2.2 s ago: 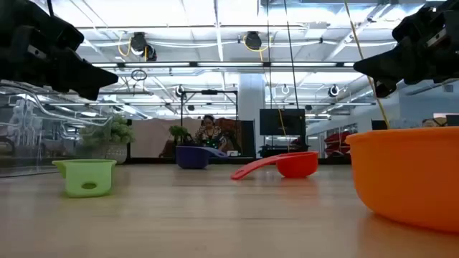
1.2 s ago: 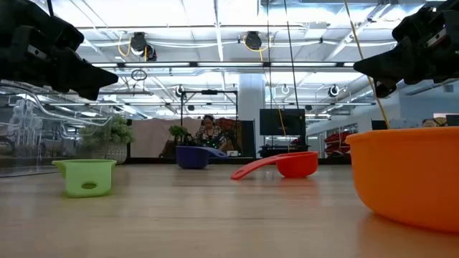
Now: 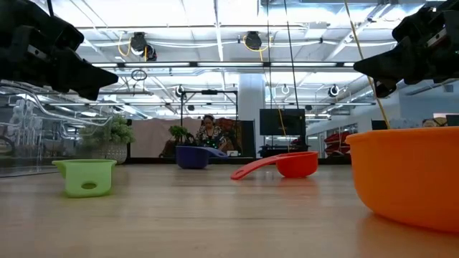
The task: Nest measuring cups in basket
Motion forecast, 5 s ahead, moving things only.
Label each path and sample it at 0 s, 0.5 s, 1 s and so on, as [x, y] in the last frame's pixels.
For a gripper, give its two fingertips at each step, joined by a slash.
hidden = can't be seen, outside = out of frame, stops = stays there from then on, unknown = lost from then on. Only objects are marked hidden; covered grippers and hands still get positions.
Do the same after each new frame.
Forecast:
robot's left gripper: [117, 80]/[116, 79] [118, 79]/[116, 78] [120, 65]/[119, 63] outside outside outside [142, 26]/[138, 20] [140, 41]/[138, 38] [155, 60]/[153, 57] [167, 51]/[166, 48] [168, 50]/[167, 47]
robot's right gripper: [357, 74]/[357, 74] [356, 63]/[356, 63] [361, 16]/[361, 16] outside outside outside [267, 61]/[268, 60] [237, 108]/[239, 107] [316, 96]/[314, 98] [388, 128]/[381, 129] [381, 153]/[376, 152]

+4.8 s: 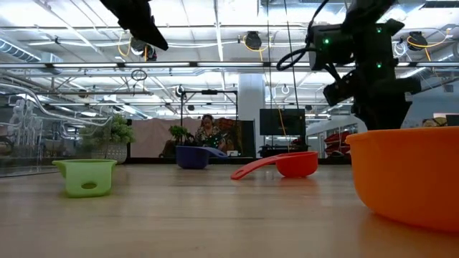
yellow measuring cup: hidden [367, 157] [336, 152] [304, 153] [272, 155] [254, 156] [253, 157] [253, 157] [253, 157] [268, 157] [287, 157]
dark blue measuring cup: [196, 157] [196, 157] [196, 157] [196, 157] [196, 157] [196, 157] [196, 157] [196, 157] [196, 157] [205, 147] [216, 134]
robot's left gripper: [168, 50]/[167, 47] [168, 50]/[167, 47] [168, 50]/[167, 47] [171, 47]/[170, 44] [172, 46]/[171, 43] [172, 46]/[171, 43] [173, 46]/[172, 43] [164, 33]/[163, 30] [154, 30]/[153, 26] [153, 32]/[152, 28] [149, 35]/[148, 31]
robot's right gripper: [387, 148]/[380, 147] [376, 152]/[375, 152] [334, 145]/[334, 145] [275, 134]/[275, 134] [273, 155]/[273, 155] [261, 141]/[258, 140] [226, 110]/[229, 110] [200, 122]/[207, 123] [198, 143]/[206, 143] [197, 148]/[202, 148] [199, 142]/[199, 142]

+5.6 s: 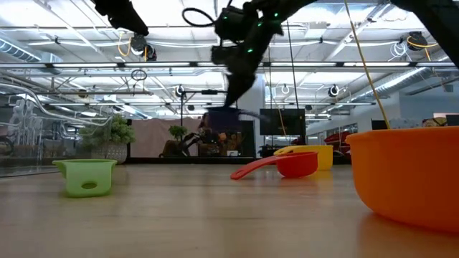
yellow measuring cup: [309, 157] [310, 157] [311, 157] [306, 157] [301, 157] [296, 157] stops
dark blue measuring cup: [229, 119] [275, 129] [321, 139] [316, 144] [311, 148] [307, 152] stops
robot's left gripper: [149, 35]/[148, 32] [149, 36]/[148, 32] [152, 33]/[150, 29] [152, 32]/[151, 29] [152, 32]/[151, 28] [169, 52]/[169, 49] [194, 80]/[194, 79] [215, 100]/[217, 99] [235, 127]/[238, 127] [249, 143]/[252, 143] [258, 146]/[261, 145]
robot's right gripper: [229, 106]/[229, 106] [292, 110]/[292, 110] [310, 129]/[310, 129] [292, 120]/[293, 121] [333, 129]/[336, 129] [346, 150]/[347, 149] [341, 149]/[341, 148] [339, 149]/[339, 148] [338, 149]/[338, 148] [334, 148]/[334, 147] [332, 147]/[332, 147]

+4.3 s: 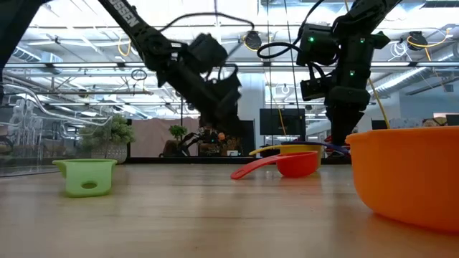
yellow measuring cup: [294, 157] [294, 157] [293, 157] [296, 157] [296, 157] [288, 157] [285, 157] [282, 157] stops
dark blue measuring cup: [306, 152] [306, 152] [304, 151] [302, 152] [301, 152] [293, 152] stops
robot's left gripper: [245, 138]/[248, 138] [254, 144]/[258, 143] [257, 150]/[261, 149] [256, 144]/[260, 143] [255, 135]/[255, 135] [258, 150]/[258, 150] [262, 154]/[262, 154] [253, 152]/[254, 152] [237, 156]/[237, 156] [240, 156]/[240, 156] [252, 147]/[252, 147]
robot's right gripper: [334, 148]/[333, 147] [333, 148]/[333, 147] [331, 147]/[331, 147] [334, 148]/[334, 147] [340, 155]/[339, 154] [317, 146]/[316, 148] [304, 143]/[305, 143] [321, 145]/[322, 142] [336, 147]/[337, 144] [332, 155]/[332, 155] [315, 158]/[315, 158]

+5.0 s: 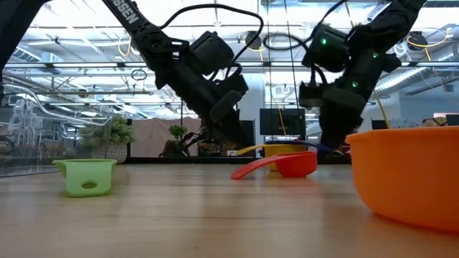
yellow measuring cup: [279, 157] [273, 157] [266, 157] [260, 157] [261, 157] [261, 157] [260, 157] [259, 157] [258, 157] [264, 157] [266, 158]
dark blue measuring cup: [290, 152] [281, 152] [272, 152] [263, 152] [262, 152] [262, 152] [265, 152] [267, 152] [266, 152] [274, 152] [273, 152]
robot's left gripper: [252, 147]/[252, 147] [255, 143]/[255, 143] [241, 151]/[241, 151] [218, 124]/[218, 124] [218, 157]/[218, 157] [229, 146]/[230, 146] [225, 168]/[225, 168] [227, 146]/[227, 145] [219, 152]/[219, 152] [224, 144]/[224, 143] [220, 140]/[220, 140]
robot's right gripper: [315, 158]/[315, 158] [296, 147]/[296, 147] [320, 161]/[320, 161] [320, 161]/[320, 161] [306, 153]/[306, 153] [302, 134]/[302, 134] [304, 134]/[304, 134] [319, 144]/[319, 144] stops

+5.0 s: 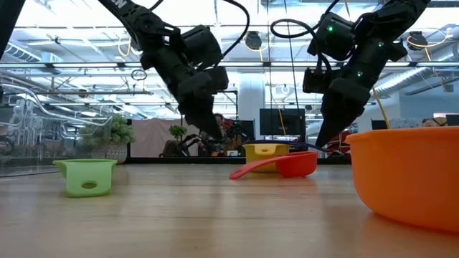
robot's left gripper: [220, 140]/[220, 140] [224, 143]/[224, 142] [233, 151]/[234, 150] [237, 148]/[237, 147] [247, 140]/[248, 139] [255, 131]/[256, 131] [249, 135]/[249, 135] [206, 149]/[206, 148] [200, 149]/[199, 149] [216, 135]/[216, 134] [231, 125]/[231, 124]
robot's right gripper: [317, 144]/[317, 144] [322, 160]/[322, 160] [309, 155]/[309, 155] [300, 147]/[300, 147] [296, 142]/[296, 142] [283, 142]/[283, 142] [268, 121]/[268, 121] [318, 131]/[318, 131] [326, 128]/[325, 130] [328, 146]/[329, 153] [318, 151]/[320, 160]

